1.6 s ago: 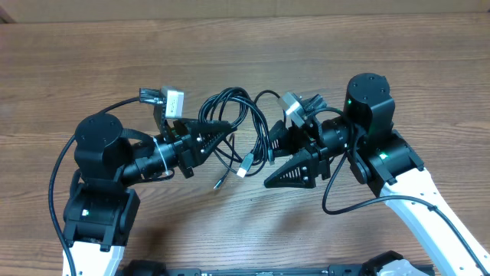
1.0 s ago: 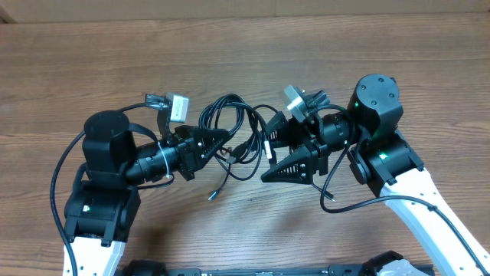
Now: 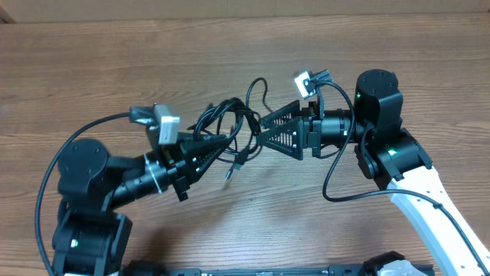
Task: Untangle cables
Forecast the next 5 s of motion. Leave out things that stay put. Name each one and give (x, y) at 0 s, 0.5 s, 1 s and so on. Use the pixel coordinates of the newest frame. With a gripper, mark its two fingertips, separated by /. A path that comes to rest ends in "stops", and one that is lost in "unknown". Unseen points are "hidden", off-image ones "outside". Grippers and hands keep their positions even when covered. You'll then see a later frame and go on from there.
black cable bundle: (230, 126) (232, 122) (234, 117) (235, 113) (259, 116) (268, 117) (279, 119) (280, 118) (279, 116) (272, 113) (267, 112)
robot's left gripper: (227, 141)/(227, 141) (224, 136)/(224, 136) (226, 127)/(226, 127) (235, 123)/(235, 123) (260, 127)/(260, 127) (270, 136)/(270, 136) (286, 140)/(286, 140) (291, 140)/(291, 141) (290, 143)/(290, 143) (287, 131)/(287, 131) (273, 120)/(273, 120)
robot's right gripper: (258, 139)/(261, 123) (257, 127)/(267, 113) (259, 127)/(279, 118) (281, 135)/(310, 118) (274, 134)/(306, 116) (277, 127)/(310, 110) (278, 122)/(312, 108) (277, 115)/(310, 103) (270, 114)/(299, 97) (274, 136)/(304, 126) (271, 146)/(300, 136)

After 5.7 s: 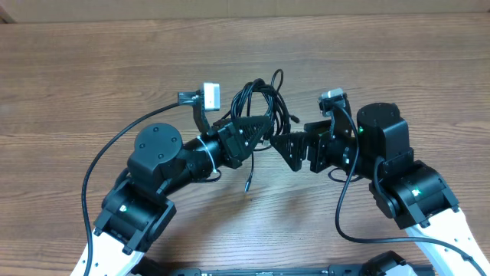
black cable bundle: (262, 111) (264, 110) (264, 109) (277, 113) (275, 116) (265, 119) (251, 122) (249, 127) (248, 133) stops
robot's left gripper: (268, 120)/(268, 120) (271, 119)/(271, 119) (272, 118)/(272, 118) (292, 135)/(292, 135) (277, 126)/(277, 126) (269, 135)/(269, 135) (250, 136)/(250, 136) (239, 155)/(239, 155) (242, 158)/(242, 158) (242, 152)/(242, 152) (242, 151)/(242, 151)
robot's right gripper: (274, 140)/(304, 128) (275, 140)/(305, 129) (274, 138)/(304, 126) (270, 131)/(301, 122) (264, 151)/(289, 130) (265, 178)/(274, 141) (266, 175)/(279, 139) (282, 139)/(301, 115) (275, 139)/(293, 116) (271, 151)/(289, 127) (270, 151)/(287, 125)

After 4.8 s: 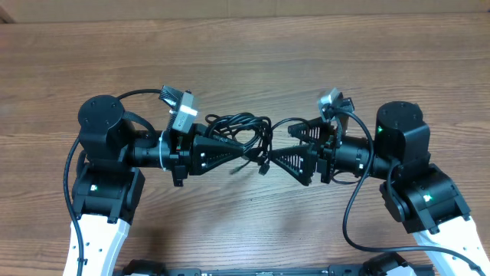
black cable bundle: (247, 136) (247, 135) (248, 139) (248, 138) (248, 137) (248, 136) (254, 130) (260, 130) (253, 132) (247, 135) (246, 146)
robot's left gripper: (242, 151)/(242, 151) (242, 151)/(242, 151) (242, 152)/(242, 152) (242, 151)/(242, 152) (242, 147)/(242, 148) (242, 147)/(242, 147) (245, 149)/(245, 150) (247, 145)/(247, 146) (239, 137)/(239, 137) (233, 127)/(233, 127) (236, 143)/(236, 143)
robot's right gripper: (271, 154)/(288, 131) (273, 137)/(287, 115) (270, 142)/(277, 123) (271, 140)/(274, 129) (267, 139)/(267, 139) (267, 139)/(267, 139) (280, 103)/(280, 103) (302, 99)/(302, 99) (314, 110)/(314, 110) (293, 142)/(305, 135) (276, 167)/(299, 133)

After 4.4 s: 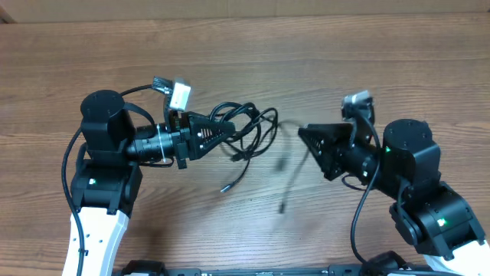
black cable bundle: (247, 133) (247, 143) (246, 154) (243, 153) (233, 149) (219, 143) (222, 132) (227, 128) (227, 129) (211, 144) (202, 146)
robot's left gripper: (234, 129)/(234, 129) (235, 135)/(235, 135) (236, 154)/(236, 154) (236, 147)/(236, 147) (206, 132)/(206, 132) (186, 122)/(186, 122) (206, 108)/(206, 108) (212, 113)/(212, 113) (217, 112)/(217, 112) (182, 104)/(182, 104) (162, 109)/(162, 109)
robot's right gripper: (302, 131)/(307, 128) (277, 158)/(303, 132) (272, 170)/(288, 120) (268, 155)/(268, 155) (282, 171)/(282, 171) (290, 195)/(290, 195) (313, 171)/(317, 169) (289, 175)/(317, 149) (254, 192)/(259, 165) (265, 222)/(265, 222) (279, 192)/(279, 192)

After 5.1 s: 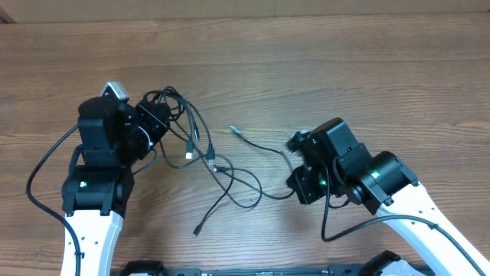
black cable bundle: (201, 146) (223, 144) (241, 150) (252, 160) (238, 154) (242, 153) (254, 164) (250, 156) (249, 153) (254, 160) (255, 161)
robot's left gripper: (166, 105)/(166, 105) (202, 98)/(202, 98) (233, 152)/(233, 152) (251, 165)/(251, 165) (224, 135)/(224, 135) (245, 150)/(245, 150) (257, 171)/(257, 171) (250, 151)/(250, 152) (246, 140)/(247, 141) (255, 157)/(255, 157) (255, 157)/(255, 158)
robot's right gripper: (292, 182)/(293, 182) (292, 142)/(334, 135) (269, 176)/(289, 137) (269, 161)/(270, 157) (271, 161)/(271, 161) (273, 181)/(288, 134) (279, 164)/(282, 149) (282, 166)/(282, 166) (278, 186)/(291, 138) (271, 159)/(283, 119) (269, 151)/(272, 135)

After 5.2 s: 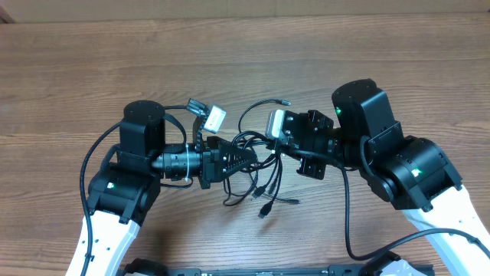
black cable bundle: (255, 162) (255, 156) (256, 146) (249, 134) (228, 129) (253, 146) (248, 145) (221, 145) (230, 150) (253, 147) (258, 149)
robot's left gripper: (255, 157)/(255, 157) (252, 150)/(252, 150) (249, 144)/(250, 144) (228, 127)/(229, 127) (231, 124)/(231, 124) (253, 158)/(253, 158) (230, 140)/(230, 140) (209, 142)/(209, 142) (226, 134)/(226, 134) (254, 157)/(254, 157) (232, 119)/(232, 119)
robot's right gripper: (270, 144)/(270, 143) (276, 131)/(277, 131) (298, 114)/(299, 114) (330, 118)/(330, 118) (305, 118)/(345, 111) (281, 145)/(286, 137) (280, 141)/(281, 141) (306, 130)/(306, 130) (282, 145)/(316, 123) (281, 149)/(287, 141) (298, 134)/(320, 125)

